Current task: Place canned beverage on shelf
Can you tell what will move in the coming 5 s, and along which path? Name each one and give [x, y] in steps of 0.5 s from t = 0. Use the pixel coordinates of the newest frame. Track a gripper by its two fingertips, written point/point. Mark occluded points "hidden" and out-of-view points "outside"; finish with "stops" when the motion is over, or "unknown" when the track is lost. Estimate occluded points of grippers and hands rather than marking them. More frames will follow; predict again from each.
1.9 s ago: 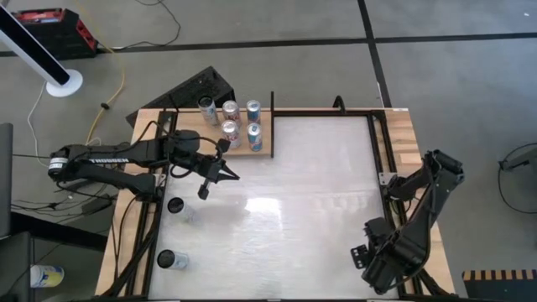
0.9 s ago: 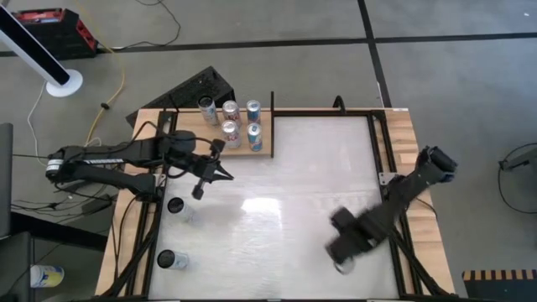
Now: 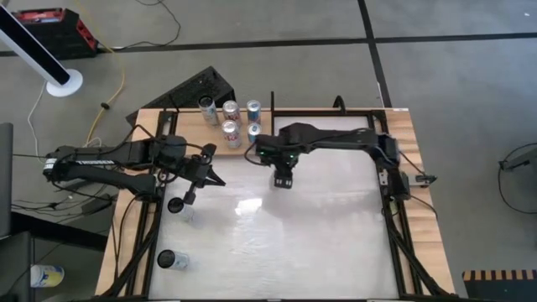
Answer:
tall silver can with black top: [278, 176] hidden [283, 179] [283, 179] [283, 179] [277, 180] [267, 183] [256, 184] stops
robot's left gripper: [225, 184]/[225, 184] [226, 183]/[226, 183] [226, 183]/[226, 183] [225, 180]/[225, 180] [228, 180]/[228, 180] [233, 178]/[233, 178] [228, 178]/[228, 178] [228, 176]/[227, 180] [233, 176]/[232, 186] [248, 164]/[249, 185] [258, 163]/[261, 184]
robot's right gripper: [282, 176]/[284, 162] [280, 182]/[282, 164] [292, 183]/[295, 164] [311, 187]/[317, 171] [297, 186]/[300, 182] [288, 184]/[288, 184] [276, 182]/[276, 182] [258, 167]/[258, 167] [268, 172]/[268, 172] [292, 182]/[293, 182] [297, 182]/[297, 182]

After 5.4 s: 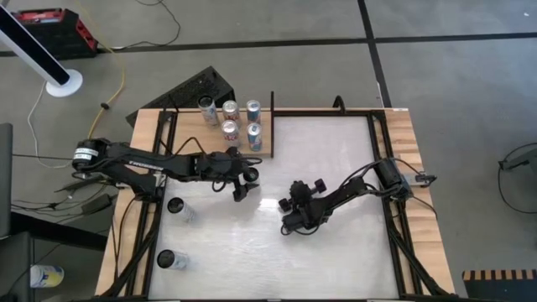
tall silver can with black top: [252, 183] [242, 177] [231, 172] [223, 161] [211, 144] [200, 133] stops
robot's left gripper: [255, 165]/[259, 185] [246, 167]/[248, 179] [226, 158]/[228, 171] [227, 156]/[228, 170] [209, 128]/[214, 140] [194, 117]/[201, 127] [195, 117]/[202, 127] [193, 116]/[203, 130] [186, 103]/[200, 119] [204, 118]/[211, 133] [206, 126]/[206, 127]
robot's right gripper: [296, 183]/[297, 183] [305, 183]/[305, 183] [307, 186]/[308, 186] [308, 186]/[308, 185] [304, 178]/[305, 178] [305, 188]/[305, 188] [305, 188]/[305, 188] [305, 186]/[305, 186] [305, 185]/[305, 184] stops

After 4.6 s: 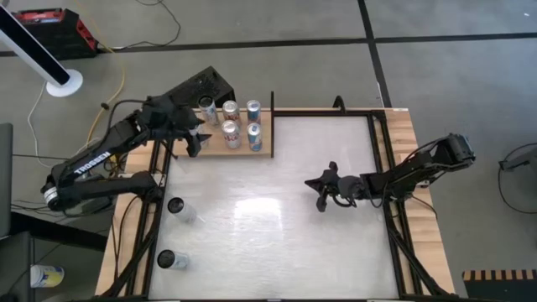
tall silver can with black top: [196, 133] [196, 131] [195, 130] [194, 128] [193, 124] [192, 120] [190, 116] hidden [187, 114] stops
robot's left gripper: [206, 122]/[211, 134] [204, 125]/[204, 125] [198, 126]/[198, 126] [192, 131]/[192, 131] [187, 127]/[187, 127] [185, 123]/[185, 123] [184, 122]/[184, 122] [192, 132]/[192, 132] [198, 184]/[198, 184] [187, 206]/[186, 209] [191, 224]/[180, 236]
robot's right gripper: [305, 182]/[305, 182] [304, 181]/[305, 181] [305, 181]/[305, 181] [304, 183]/[304, 182] [304, 183]/[304, 182] [304, 183]/[304, 182] [304, 184]/[304, 184] [301, 183]/[301, 182] [288, 184]/[288, 183] [286, 175]/[286, 174] [287, 176]/[287, 175]

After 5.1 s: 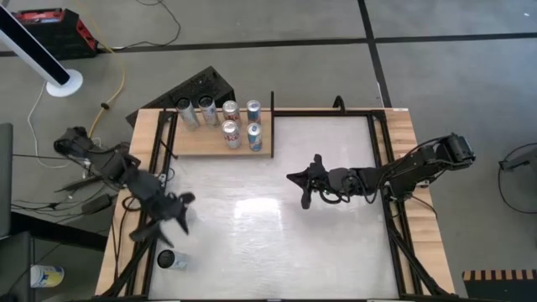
tall silver can with black top: [173, 260] [173, 260] [173, 260] [173, 260] [173, 260] [173, 260] [173, 260] [173, 260] [174, 259] [174, 258] [210, 228]
robot's left gripper: [187, 237]/[173, 248] [174, 262]/[159, 274] [188, 250]/[176, 264] [199, 237]/[189, 253] [201, 233]/[190, 252] [181, 250]/[166, 268] [174, 256]/[160, 273] [176, 256]/[161, 273] [177, 256]/[163, 273] [179, 254]/[168, 268] [211, 222]/[200, 235]
robot's right gripper: [287, 176]/[287, 175] [287, 179]/[287, 179] [287, 180]/[287, 180] [287, 177]/[287, 177] [287, 180]/[287, 179] [287, 183]/[288, 182] [287, 183]/[287, 182] [287, 182]/[287, 182] [287, 185]/[288, 185] [288, 187]/[288, 187] [291, 190]/[291, 190]

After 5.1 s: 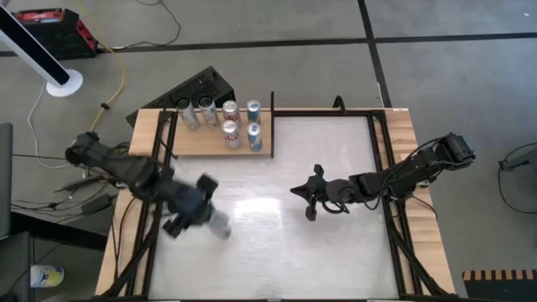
tall silver can with black top: [216, 223] [211, 166] [204, 141] [208, 139] stops
robot's left gripper: [214, 211]/[204, 224] [213, 157]/[207, 170] [204, 131]/[201, 144] [207, 128]/[204, 140] [210, 128]/[207, 139] [211, 124]/[209, 136] [210, 123]/[208, 138] [211, 118]/[210, 134] [203, 115]/[213, 126] [201, 119]/[212, 129] [201, 125]/[211, 136]
robot's right gripper: [291, 190]/[291, 190] [290, 191]/[290, 190] [289, 188]/[289, 188] [288, 175]/[288, 174] [294, 167]/[294, 166] [298, 167]/[298, 166] stops

